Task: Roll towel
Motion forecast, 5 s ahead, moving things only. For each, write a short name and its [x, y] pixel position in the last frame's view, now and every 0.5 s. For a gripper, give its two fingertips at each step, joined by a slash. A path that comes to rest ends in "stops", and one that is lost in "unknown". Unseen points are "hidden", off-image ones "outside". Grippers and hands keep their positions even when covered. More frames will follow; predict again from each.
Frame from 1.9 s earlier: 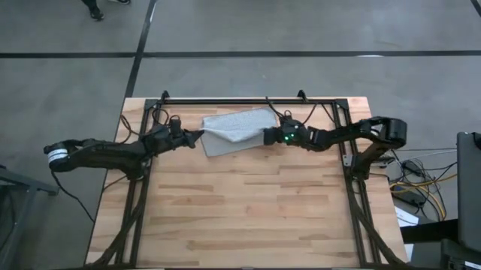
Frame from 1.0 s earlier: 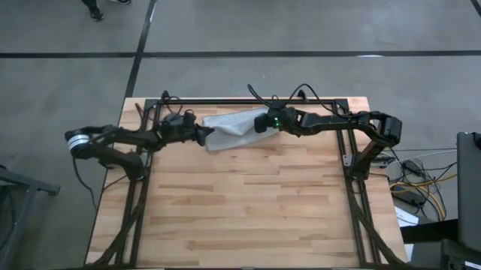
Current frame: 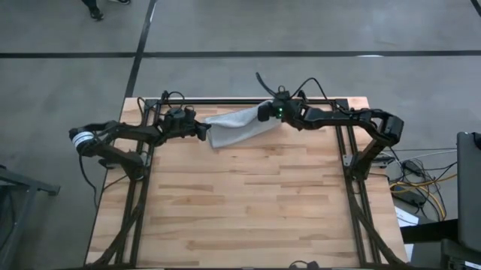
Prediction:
robot's left gripper: [210, 125]/[210, 125] [209, 124]/[209, 124] [207, 124]/[208, 124] [206, 125]/[207, 126] [208, 130]/[211, 130] [212, 133]/[214, 135] [210, 129]/[212, 131] [210, 129]/[212, 131] [212, 133]/[214, 135] [211, 129]/[214, 130] [212, 128]/[215, 130]
robot's right gripper: [269, 104]/[269, 104] [272, 103]/[273, 103] [269, 103]/[270, 103] [269, 104]/[269, 104] [269, 104]/[269, 104] [269, 104]/[269, 104] [264, 108]/[264, 108] [276, 125]/[276, 125] [271, 135]/[271, 135] [271, 129]/[272, 128] [268, 127]/[271, 125]

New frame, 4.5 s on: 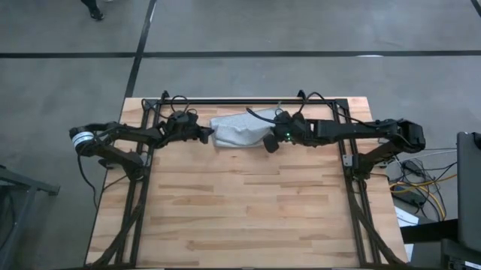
robot's left gripper: [211, 129]/[214, 130] [212, 128]/[215, 130] [218, 130]/[220, 131] [214, 140]/[216, 142] [212, 134]/[213, 138] [212, 138]/[213, 142] [213, 131]/[214, 135] [212, 132]/[212, 136] [212, 132]/[212, 137] [214, 136]/[214, 140] [218, 127]/[218, 131]
robot's right gripper: [271, 129]/[272, 128] [268, 127]/[271, 125] [266, 126]/[272, 120] [266, 124]/[271, 119] [266, 124]/[271, 121] [265, 122]/[269, 118] [265, 121]/[269, 118] stops

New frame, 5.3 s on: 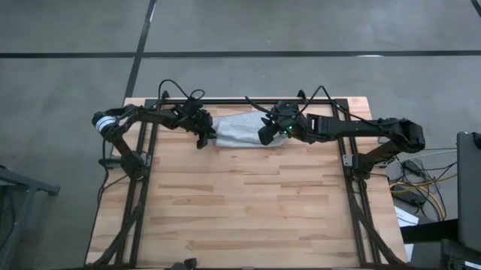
robot's left gripper: [216, 133]/[216, 137] [217, 132]/[217, 136] [217, 133]/[217, 136] [218, 135]/[218, 135] [219, 133]/[219, 133] [218, 126]/[218, 126] stops
robot's right gripper: [262, 119]/[266, 116] [262, 119]/[266, 116] [263, 119]/[266, 116] [263, 119]/[266, 116] [269, 122]/[272, 120] [279, 127]/[281, 125] [284, 130]/[287, 127] [284, 126]/[286, 123] [285, 125]/[286, 123] [285, 124]/[287, 122] [282, 138]/[282, 136]

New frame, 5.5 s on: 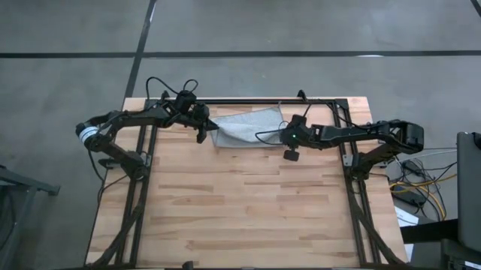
robot's left gripper: [218, 127]/[218, 127] [219, 129]/[219, 129] [219, 129]/[219, 130] [219, 129]/[219, 129] [219, 130]/[219, 130] [219, 130]/[219, 130] [219, 130]/[219, 130] [219, 130]/[219, 130] [222, 136]/[222, 136] [227, 153]/[227, 153] [221, 162]/[221, 162]
robot's right gripper: [283, 138]/[284, 136] [286, 139]/[286, 137] [285, 136]/[286, 133] [284, 135]/[284, 133] [280, 139]/[281, 137] [275, 130]/[275, 128] [275, 128]/[275, 128] [279, 125]/[279, 125] [275, 129]/[275, 129] [271, 137]/[271, 137] [277, 142]/[277, 142]

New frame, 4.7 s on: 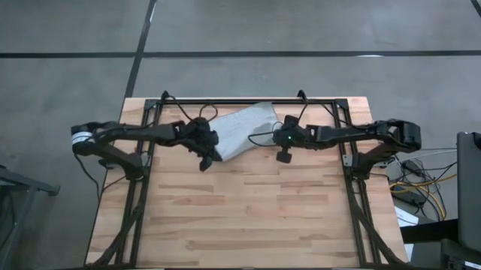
light grey towel: [243, 130] [243, 138] [242, 149] [240, 159] [239, 162] [238, 158] [238, 155] stops
robot's left gripper: [222, 159]/[222, 159] [220, 165]/[220, 165] [215, 188]/[215, 188] [209, 206]/[209, 206] [214, 195]/[214, 195] [211, 182]/[211, 182] [211, 169]/[211, 169] [206, 168]/[206, 168] [203, 163]/[203, 163] stops
robot's right gripper: [274, 138]/[274, 138] [278, 147]/[278, 147] [279, 166]/[279, 166] [283, 188]/[283, 188] [275, 179]/[275, 179] [273, 161]/[273, 161] [272, 150]/[272, 150] [271, 144]/[271, 144] [268, 145]/[268, 145] [261, 138]/[261, 138] [259, 135]/[259, 135]

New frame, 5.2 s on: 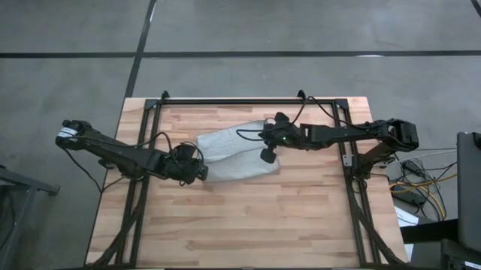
robot's left gripper: [202, 161]/[203, 161] [203, 161]/[203, 161] [203, 161]/[203, 161] [203, 161]/[203, 161] [203, 159]/[203, 159] [203, 156]/[203, 156] [200, 148]/[200, 148] [198, 140]/[198, 140] stops
robot's right gripper: [259, 135]/[259, 135] [260, 137]/[260, 136] [262, 141]/[265, 135] [265, 143]/[267, 138] [266, 147]/[267, 142] [269, 145]/[271, 141] [269, 145]/[271, 141] [268, 143]/[269, 141] [266, 142]/[267, 140] stops

